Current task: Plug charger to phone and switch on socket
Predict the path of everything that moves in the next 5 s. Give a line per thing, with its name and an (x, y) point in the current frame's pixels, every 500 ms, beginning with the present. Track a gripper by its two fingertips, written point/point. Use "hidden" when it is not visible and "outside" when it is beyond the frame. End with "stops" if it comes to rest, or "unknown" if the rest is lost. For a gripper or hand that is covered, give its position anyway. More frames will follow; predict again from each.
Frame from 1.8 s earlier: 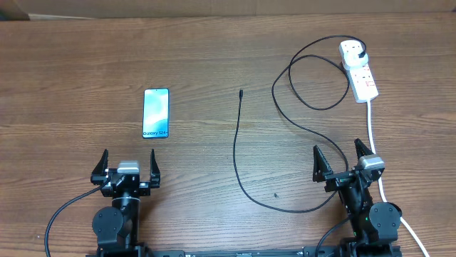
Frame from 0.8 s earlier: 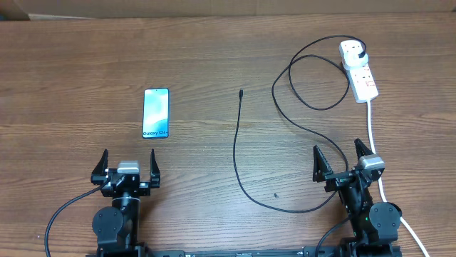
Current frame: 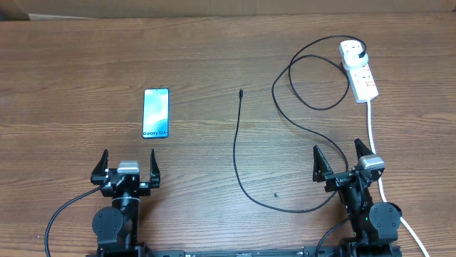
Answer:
robot's left gripper: (108, 152)/(149, 151) (108, 152)/(149, 151) (108, 152)/(149, 151) (105, 150)/(146, 149) (96, 138)/(140, 137) (101, 97)/(143, 100) (120, 83)/(156, 79) (146, 101)/(177, 96) (135, 105)/(167, 99) (140, 112)/(170, 107) (142, 116)/(172, 111)

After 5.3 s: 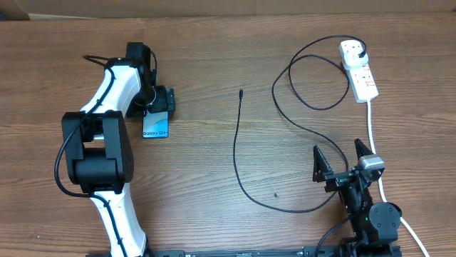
blue-screen Galaxy phone: (156, 113) (157, 113) (157, 114) (157, 114) (162, 111) (173, 104) (184, 96) (192, 92) (196, 91) (200, 90) (202, 93)
robot's left gripper: (143, 114)/(171, 109) (144, 114)/(170, 112) (147, 115)/(167, 114) (147, 115)/(167, 114) (147, 116)/(167, 114) (157, 99)/(175, 93) (174, 99)/(189, 85) (195, 105)/(203, 84) (207, 99)/(211, 76) (206, 99)/(210, 76) (200, 103)/(207, 81)
robot's right gripper: (317, 148)/(354, 140) (317, 148)/(354, 140) (317, 148)/(354, 140) (317, 148)/(354, 140) (317, 148)/(354, 140) (317, 148)/(354, 140) (317, 148)/(354, 140) (317, 148)/(354, 140) (315, 148)/(352, 140) (300, 148)/(330, 134) (283, 100)/(307, 103)

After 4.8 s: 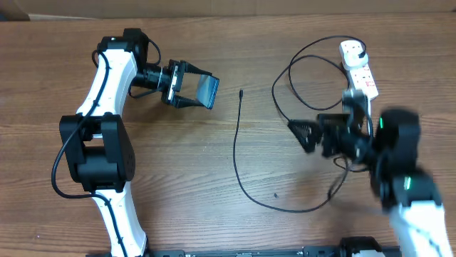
blue-screen Galaxy phone: (202, 90) (201, 96) (201, 101) (202, 103) (204, 105) (205, 105) (206, 106) (209, 106) (218, 105) (227, 94) (237, 67)
robot's left gripper: (203, 101)/(209, 78) (202, 109)/(210, 88) (199, 113)/(207, 93) (201, 115)/(210, 95) (207, 117)/(216, 97) (207, 117)/(216, 98) (207, 118)/(217, 99) (207, 118)/(217, 99) (213, 105)/(213, 105) (208, 89)/(208, 88) (212, 69)/(214, 65)
robot's right gripper: (290, 122)/(315, 116) (269, 86)/(286, 92) (236, 96)/(259, 103) (220, 104)/(241, 111) (213, 108)/(227, 112) (213, 110)/(223, 112) (215, 109)/(221, 111) (217, 109)/(220, 110) (217, 114)/(217, 114) (247, 85)/(247, 85) (248, 66)/(248, 66)

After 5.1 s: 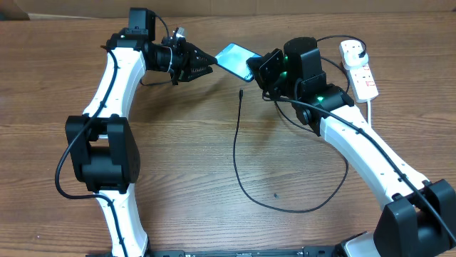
blue-screen Galaxy phone: (239, 62) (239, 53) (239, 49) (239, 46) (240, 41) (240, 38) (240, 38) (241, 39) (223, 34) (208, 36) (198, 42)
robot's left gripper: (212, 68)/(215, 62) (225, 58)/(227, 50) (234, 45)/(236, 40) (237, 41)/(239, 36) (241, 32)/(243, 21) (242, 29)/(242, 26) (243, 27)/(243, 27) (245, 28)/(245, 28) (221, 23)/(221, 22) (214, 27)/(214, 27) (188, 25)/(188, 24)
robot's right gripper: (249, 63)/(249, 63) (246, 57)/(246, 57) (246, 53)/(246, 53) (246, 53)/(246, 53) (247, 49)/(247, 49) (244, 48)/(244, 48) (244, 47)/(244, 47) (226, 51)/(231, 67) (255, 50)/(262, 63) (266, 79)/(279, 88) (245, 79)/(255, 81)

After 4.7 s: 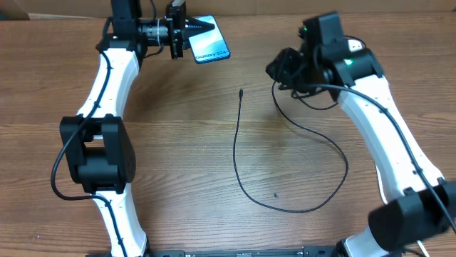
blue-screen Galaxy phone: (207, 39) (192, 44) (186, 48) (185, 51) stops
robot's left gripper: (210, 28)/(210, 28) (185, 29)/(185, 29) (185, 39)/(185, 39) stops
robot's right gripper: (267, 71)/(280, 77) (237, 84)/(246, 85) (239, 88)/(246, 89) (240, 93)/(246, 93) (241, 95)/(245, 95) (246, 107)/(246, 107) (251, 112)/(253, 112) (252, 113)/(252, 113) (240, 118)/(240, 118) (221, 120)/(221, 120) (207, 107)/(207, 107)

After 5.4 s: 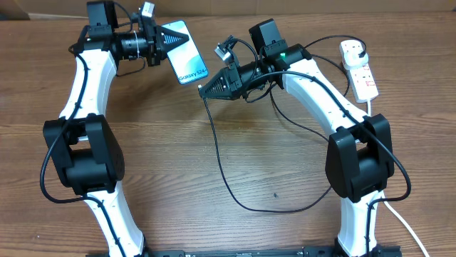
blue-screen Galaxy phone: (185, 52) (184, 51) (184, 50) (184, 49) (186, 47) (185, 44) (185, 44) (185, 44) (187, 44) stops
robot's left gripper: (187, 39)/(187, 39) (187, 37)/(187, 37) (187, 37)/(188, 37) (189, 36)/(189, 36) (190, 30)/(190, 30) (190, 30)/(190, 30) (190, 30)/(190, 30) (190, 30)/(190, 30) (194, 30)/(194, 30) stops
robot's right gripper: (202, 95)/(202, 95) (200, 91)/(200, 91) (199, 91)/(199, 91) (198, 89)/(198, 89) (198, 89)/(198, 89) (197, 88)/(197, 88) stops

